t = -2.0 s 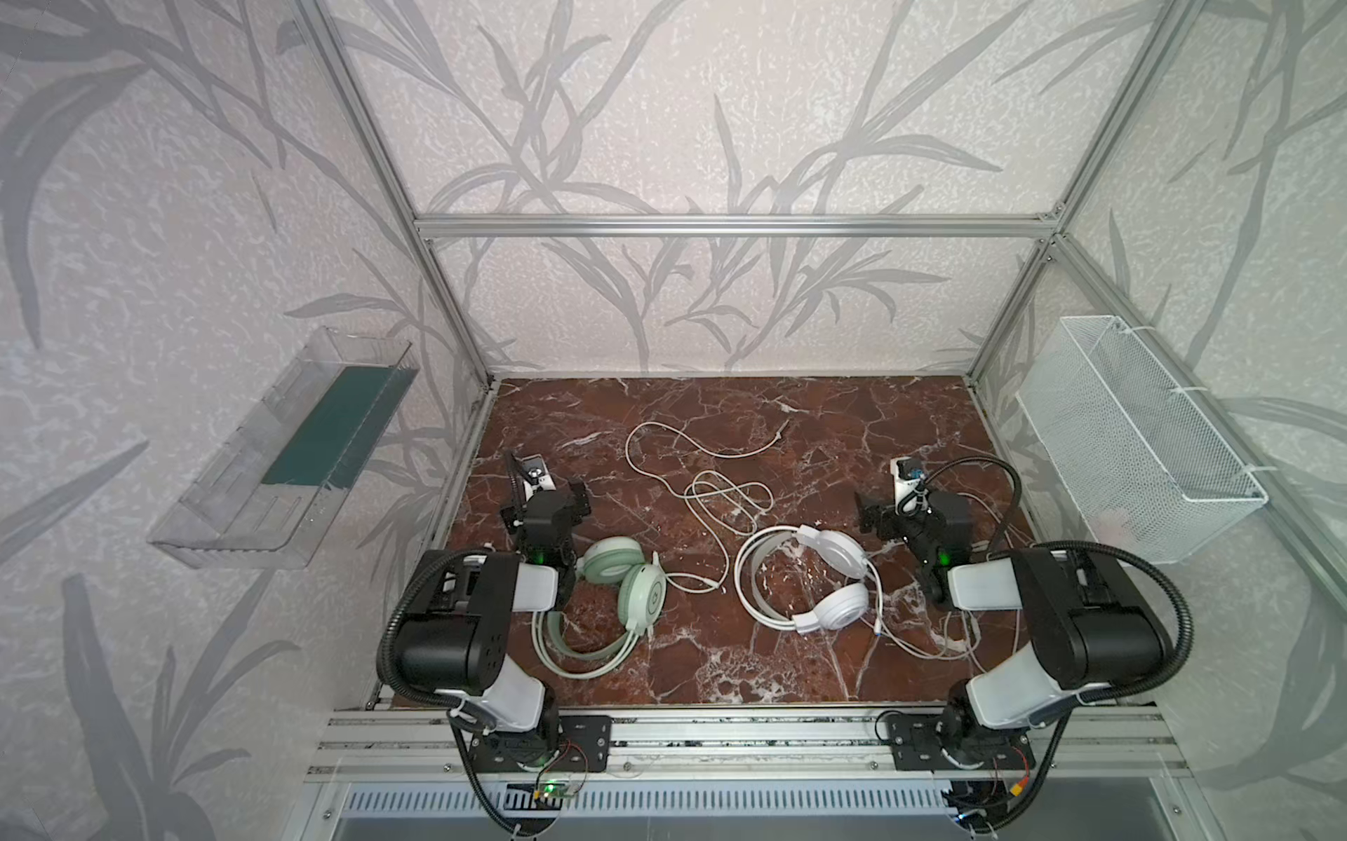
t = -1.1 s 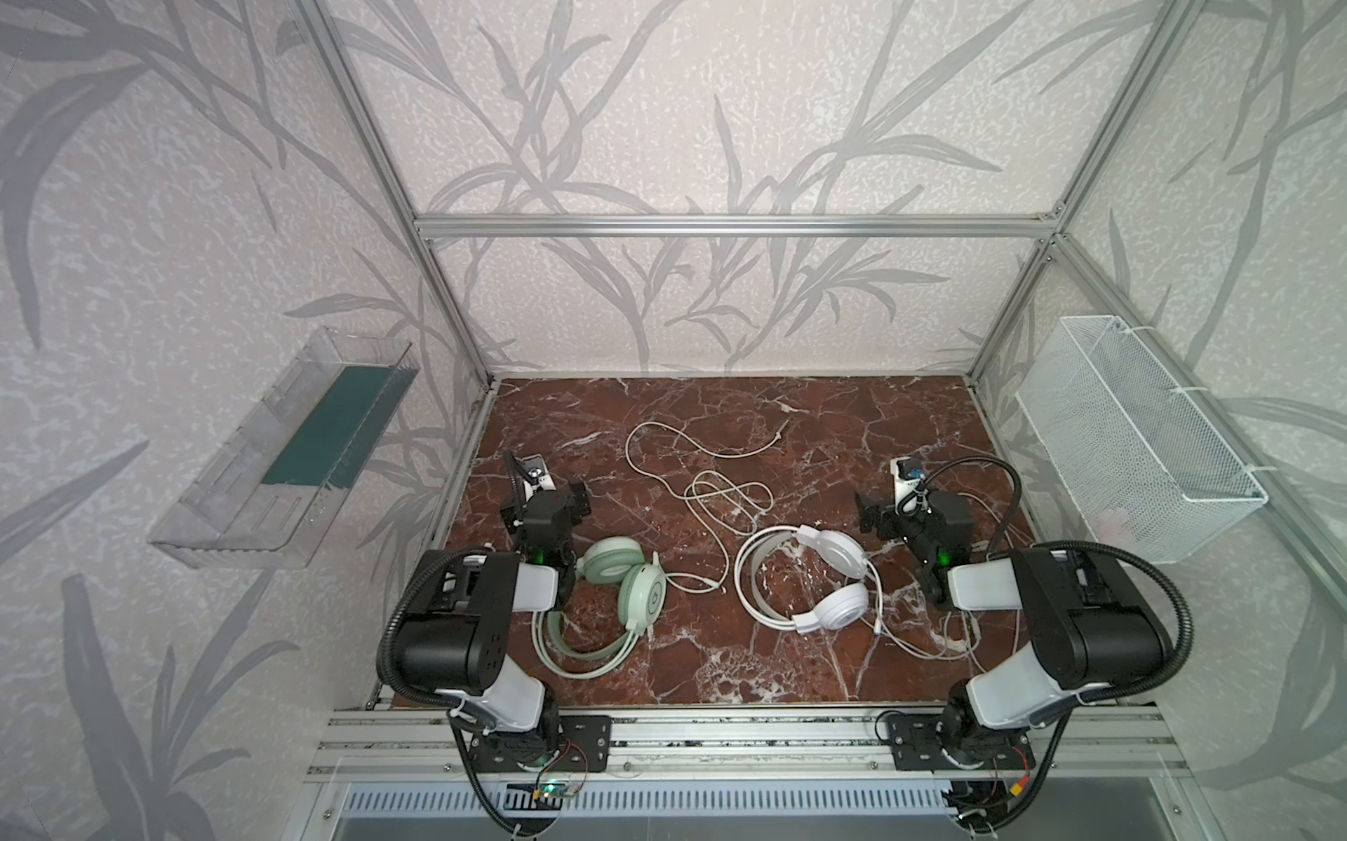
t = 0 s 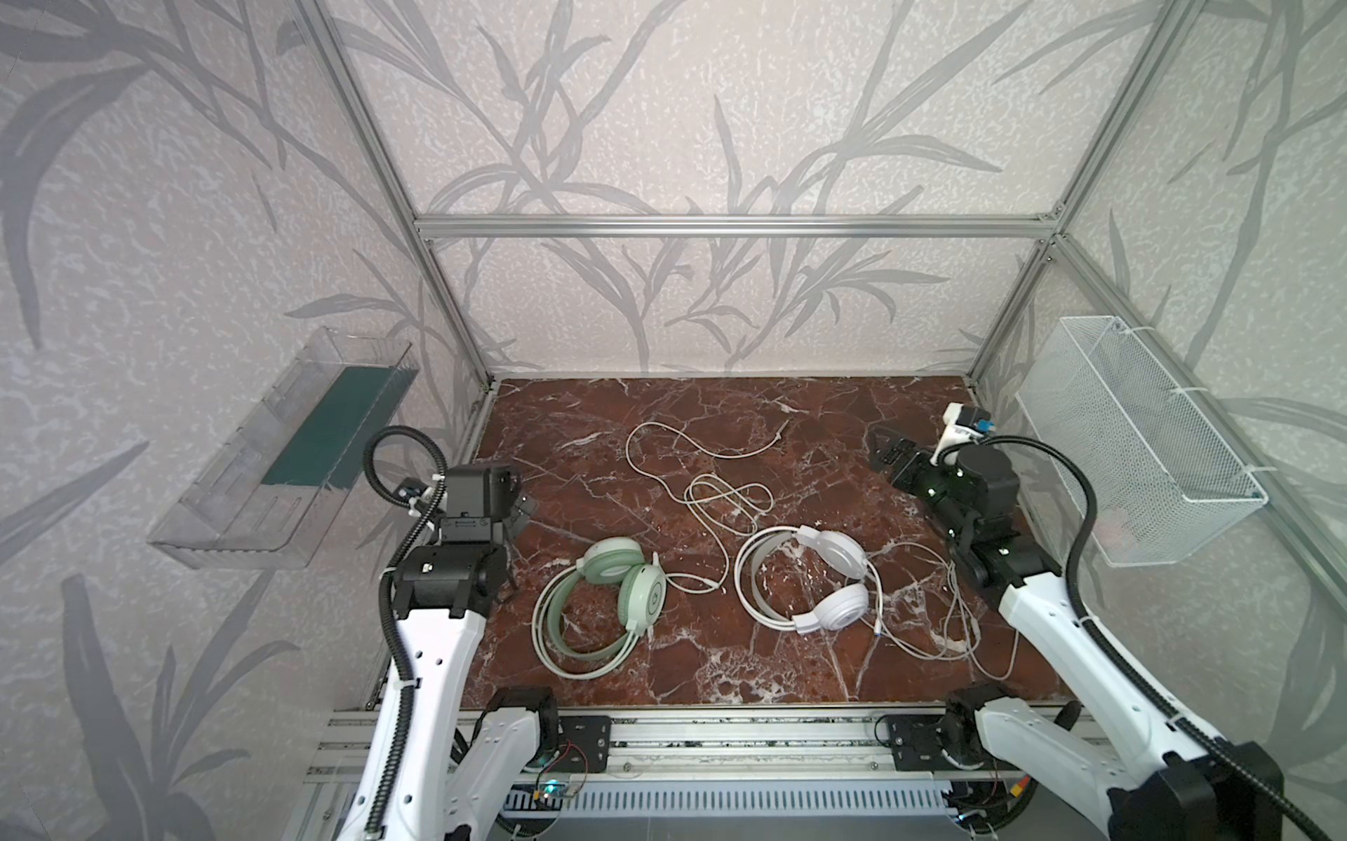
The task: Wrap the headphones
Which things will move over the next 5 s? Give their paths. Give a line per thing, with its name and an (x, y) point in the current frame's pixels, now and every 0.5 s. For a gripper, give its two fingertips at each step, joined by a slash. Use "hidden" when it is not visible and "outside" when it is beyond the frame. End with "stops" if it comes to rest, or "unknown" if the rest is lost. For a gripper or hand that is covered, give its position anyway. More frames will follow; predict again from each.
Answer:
green headphones: (604, 606) (604, 606) (604, 606) (604, 606) (604, 606) (612, 593) (623, 578) (626, 574) (627, 556) (628, 480) (652, 454)
left gripper: (501, 534)/(530, 507) (526, 620)/(572, 584) (539, 650)/(585, 612) (539, 664)/(591, 620) (539, 666)/(596, 622) (543, 652)/(591, 616) (558, 635)/(583, 614) (561, 629)/(580, 612) (559, 603)/(575, 589) (554, 509)/(563, 496) (564, 479)/(566, 463)
right gripper: (871, 435)/(922, 435) (808, 477)/(850, 479) (806, 490)/(846, 492) (802, 494)/(842, 496) (800, 496)/(838, 500) (798, 496)/(829, 507) (791, 498)/(819, 517) (788, 500)/(813, 522) (783, 501)/(805, 530) (779, 500)/(795, 539) (812, 465)/(791, 513)

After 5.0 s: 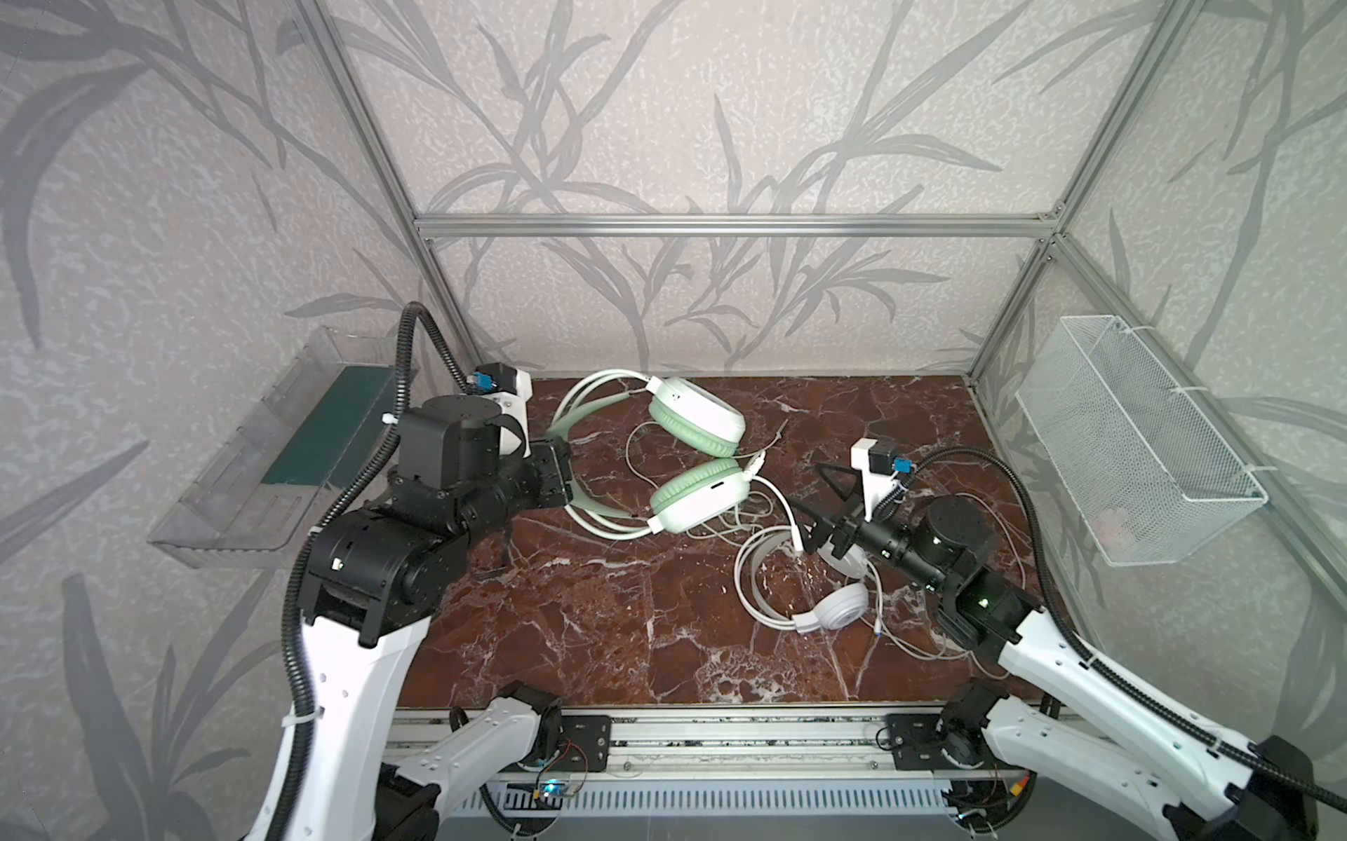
green headphones: (652, 454) (639, 447) (642, 446) (640, 452) (640, 470) (630, 492) (625, 511) (654, 522) (678, 561) (701, 590) (716, 610)
pale green headphone cable: (716, 484) (717, 488) (716, 488) (719, 488) (738, 491) (771, 490) (793, 494) (814, 500) (791, 505) (771, 490) (754, 479)
left gripper: (564, 479)/(566, 463) (546, 479)/(548, 462) (548, 478)/(551, 461) (546, 482)/(548, 466) (549, 498)/(551, 481) (545, 522)/(547, 506) (536, 544)/(538, 527) (582, 525)/(588, 510) (608, 545)/(617, 532) (635, 560)/(644, 548) (644, 575)/(652, 561)
right gripper: (812, 465)/(791, 513) (772, 505)/(746, 550) (724, 521)/(705, 552) (716, 505)/(706, 520) (772, 465)/(765, 474) (836, 426)/(830, 430) (870, 393)/(862, 396) (866, 391)/(860, 398) (764, 368)/(760, 376) (729, 330)/(725, 340) (707, 315)/(702, 324)

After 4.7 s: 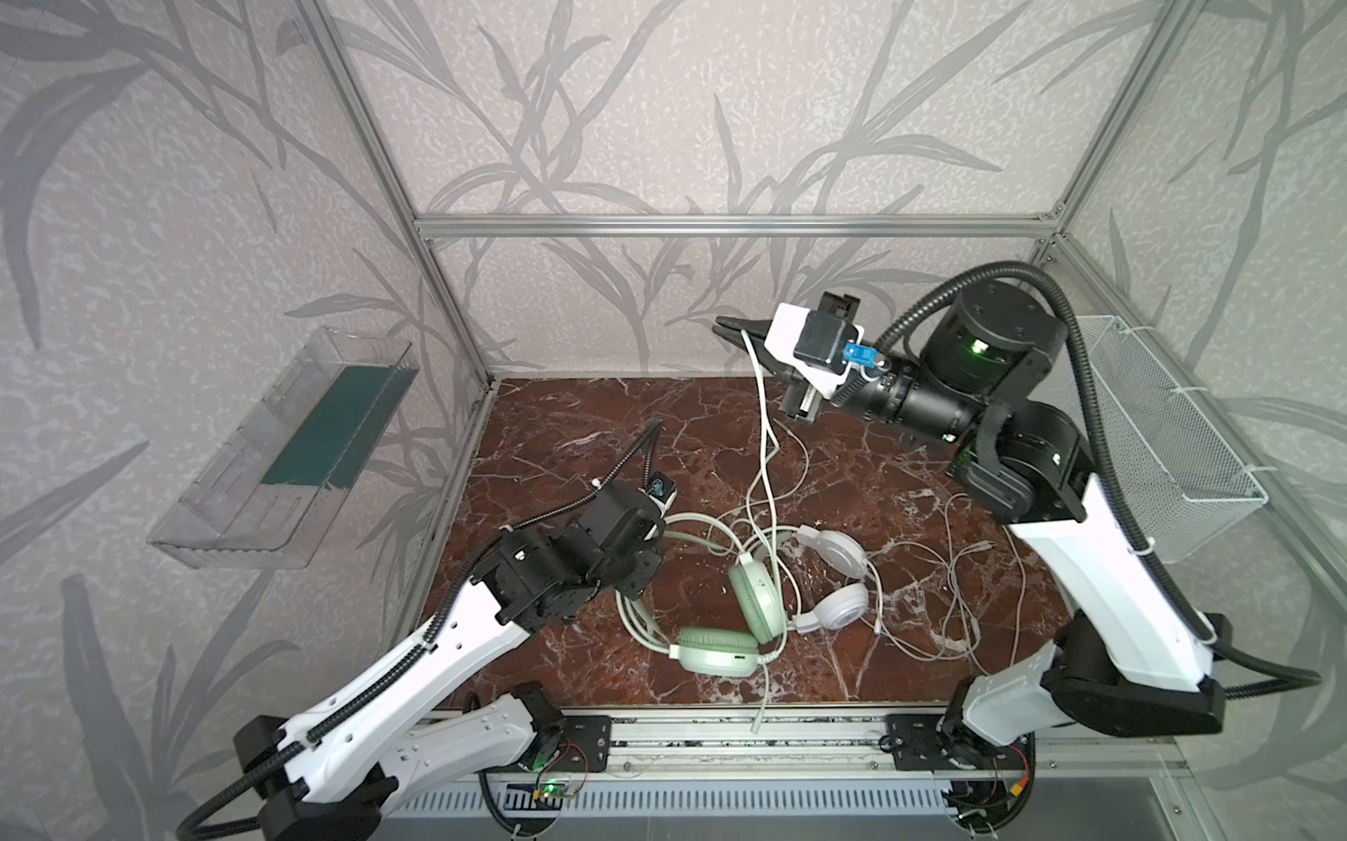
green headphones: (709, 599) (719, 616) (728, 619) (730, 594) (707, 555) (680, 528) (671, 526) (653, 517) (638, 513) (688, 546) (731, 581)
pale green headphone cable: (764, 486) (749, 476) (743, 472) (752, 478) (744, 465) (737, 454) (732, 458) (733, 468) (735, 487) (751, 536) (770, 574)
left gripper: (644, 566)/(652, 553) (644, 579)/(652, 566) (648, 583)/(656, 569) (655, 565)/(663, 551) (639, 533)/(647, 518) (617, 512)/(625, 499) (606, 519)/(613, 505) (586, 519)/(590, 505) (571, 518)/(576, 504) (622, 528)/(629, 514) (666, 541)/(674, 528)
right gripper: (718, 317)/(714, 328) (701, 314)/(696, 322) (696, 315)/(689, 321) (710, 326)/(704, 332) (715, 340)/(708, 346) (720, 353)/(714, 359) (712, 378)/(706, 384) (721, 394)/(715, 400) (733, 409)/(727, 416) (721, 450)/(718, 458) (717, 475)/(715, 484)

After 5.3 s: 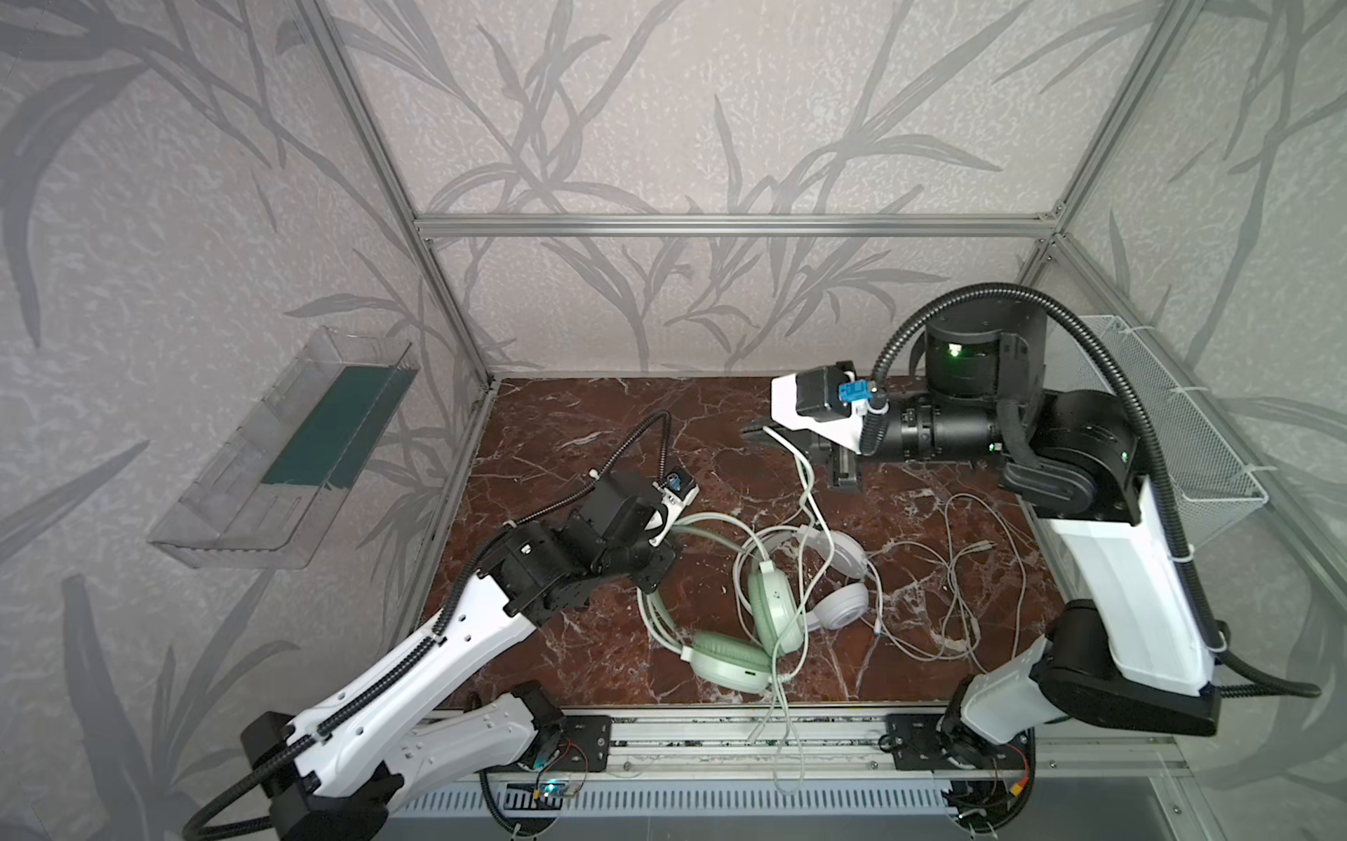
green headphones: (726, 610) (621, 539) (599, 538) (628, 536) (621, 498) (607, 435) (626, 411) (627, 392) (648, 423) (672, 519) (699, 577)
pale green headphone cable: (796, 555) (770, 528) (759, 521) (764, 574) (761, 606) (746, 592) (745, 579) (737, 570) (728, 568) (750, 581) (739, 590)
left gripper: (659, 563)/(667, 549) (548, 548)/(552, 532) (521, 556)/(523, 539) (535, 554)/(536, 535) (518, 530)/(516, 509) (514, 477)/(508, 458) (529, 444)/(525, 427) (544, 426)/(542, 410) (577, 449)/(578, 434) (605, 522)/(606, 507) (625, 563)/(627, 546)
right gripper: (745, 429)/(743, 437) (759, 409)/(757, 417) (760, 398)/(765, 418) (744, 457)/(758, 482) (738, 498)/(755, 531) (735, 536)/(754, 565) (729, 576)/(752, 599) (720, 605)/(731, 623) (687, 620)/(687, 628) (716, 581)/(716, 590) (727, 532)/(727, 541)

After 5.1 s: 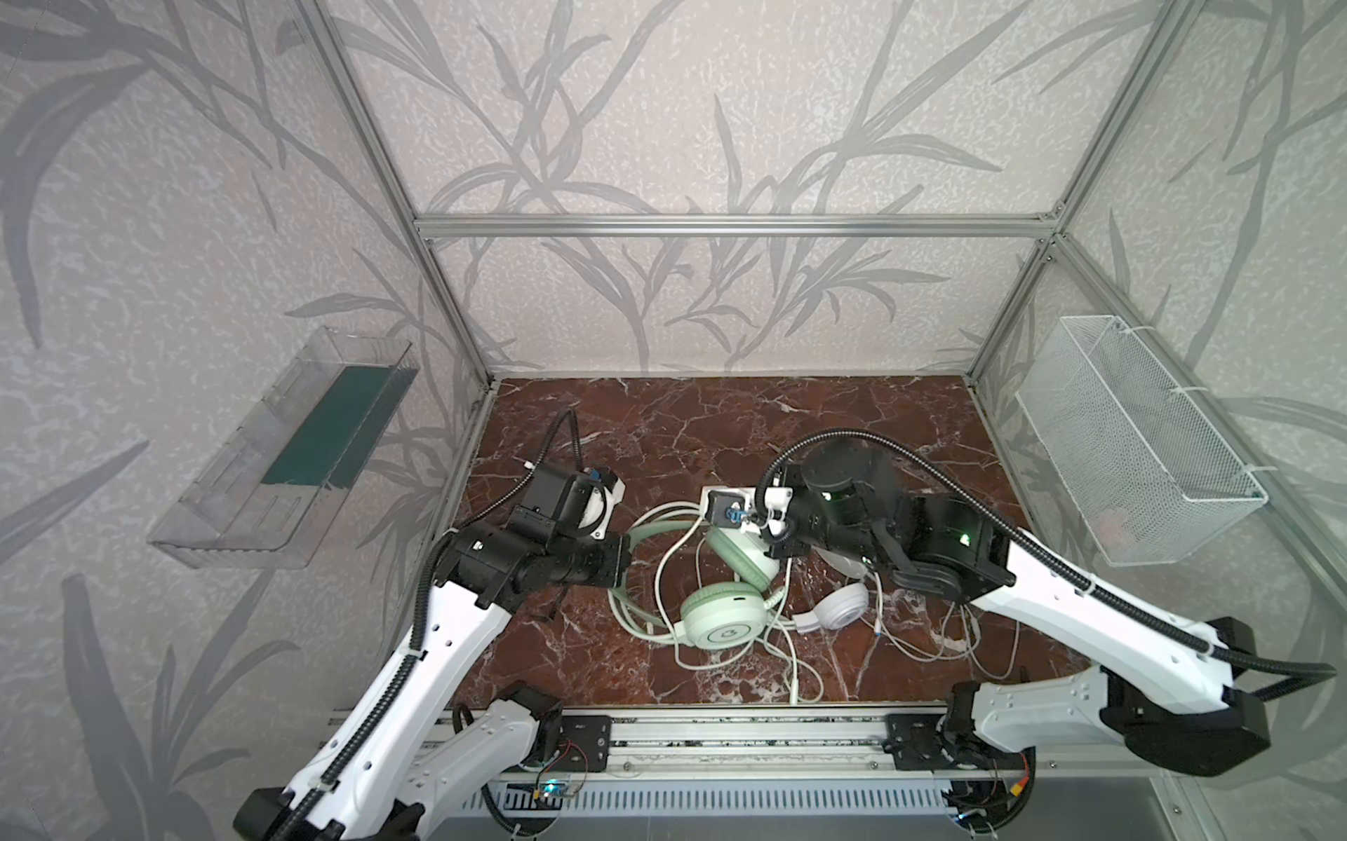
green headphones: (703, 584) (709, 589) (704, 574) (691, 559) (676, 543) (657, 512) (636, 473) (583, 416) (602, 418) (623, 410) (621, 406)
pale green headphone cable: (737, 591) (737, 551) (727, 534) (718, 521) (708, 509) (694, 496) (678, 484) (657, 477) (663, 498) stops
left gripper: (627, 568)/(629, 551) (633, 574)/(636, 557) (624, 567)/(628, 548) (604, 558)/(607, 538) (582, 550)/(584, 529) (560, 531)/(561, 510) (539, 507)/(537, 486) (484, 477)/(478, 458) (513, 471)/(507, 452) (535, 460)/(528, 443) (536, 457)/(529, 440)
right gripper: (728, 526)/(728, 534) (741, 442)/(741, 450) (750, 447)/(750, 456) (750, 450)/(751, 459) (748, 453)/(750, 462) (742, 467)/(748, 479) (735, 486)/(745, 505) (728, 532)/(747, 555) (745, 521)/(762, 551) (695, 608)/(732, 635) (674, 589)/(692, 607)

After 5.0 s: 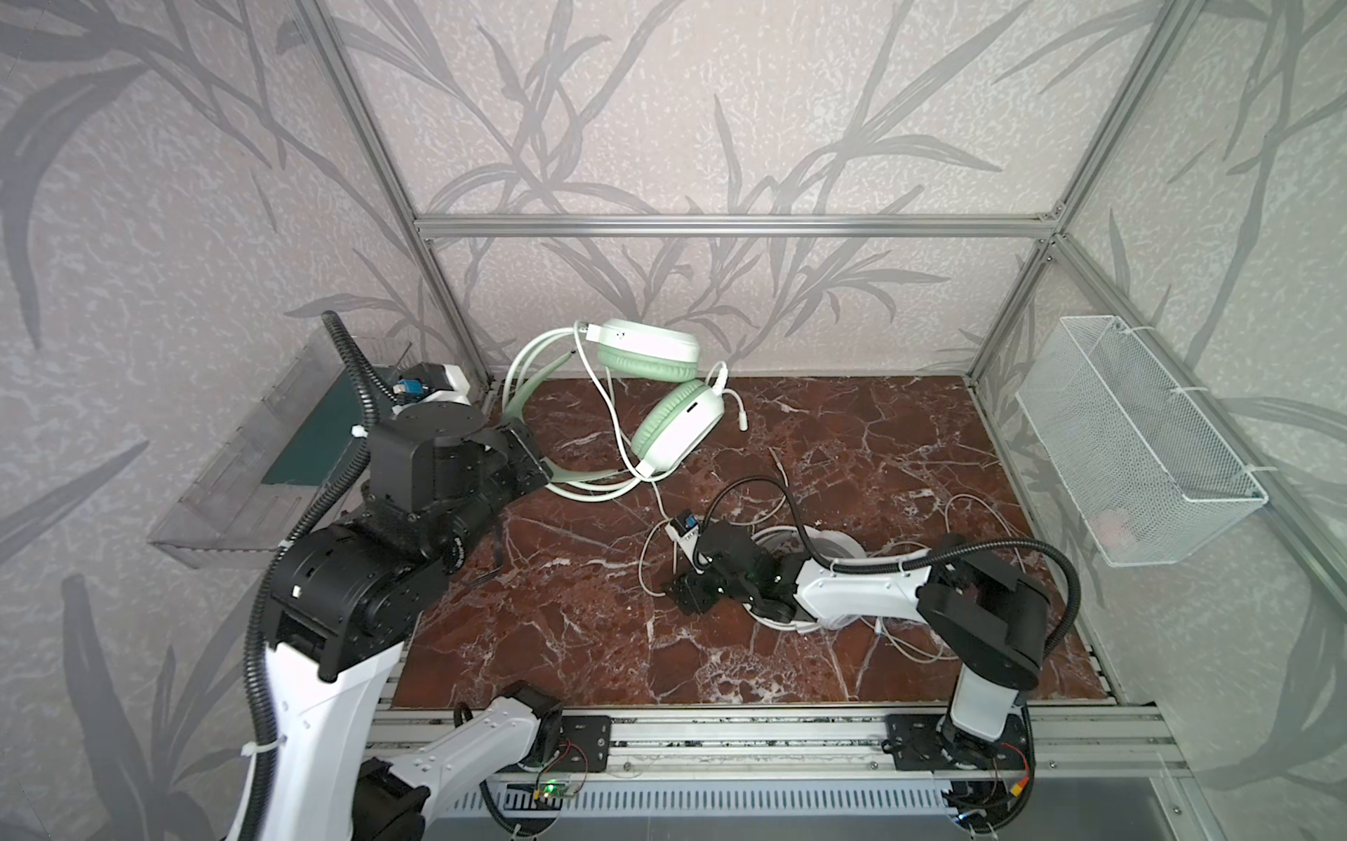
green headphones: (623, 408) (600, 383) (586, 357) (591, 371) (602, 399) (621, 397) (645, 389) (660, 382) (665, 381) (671, 381) (661, 375)
pale green headphone cable: (667, 496) (671, 505) (707, 531) (781, 536) (800, 540) (735, 565) (700, 611) (710, 597) (711, 597) (711, 597) (702, 591)
left gripper: (537, 458)/(530, 442) (524, 435)/(518, 420) (531, 404)/(527, 390) (544, 405)/(541, 392) (556, 426)/(554, 413) (568, 424)/(566, 410) (580, 418)/(577, 403) (582, 412)/(578, 395) (583, 412)/(578, 395) (587, 412)/(583, 395) (587, 402)/(585, 386)
right gripper: (671, 589)/(690, 608) (705, 589)/(711, 597) (766, 635)/(769, 643) (908, 603)/(908, 612) (945, 577)/(945, 585) (857, 585)/(853, 612) (759, 559)/(755, 626) (679, 573)/(698, 604) (673, 548)/(690, 578) (673, 532)/(684, 557) (693, 604)/(701, 617)

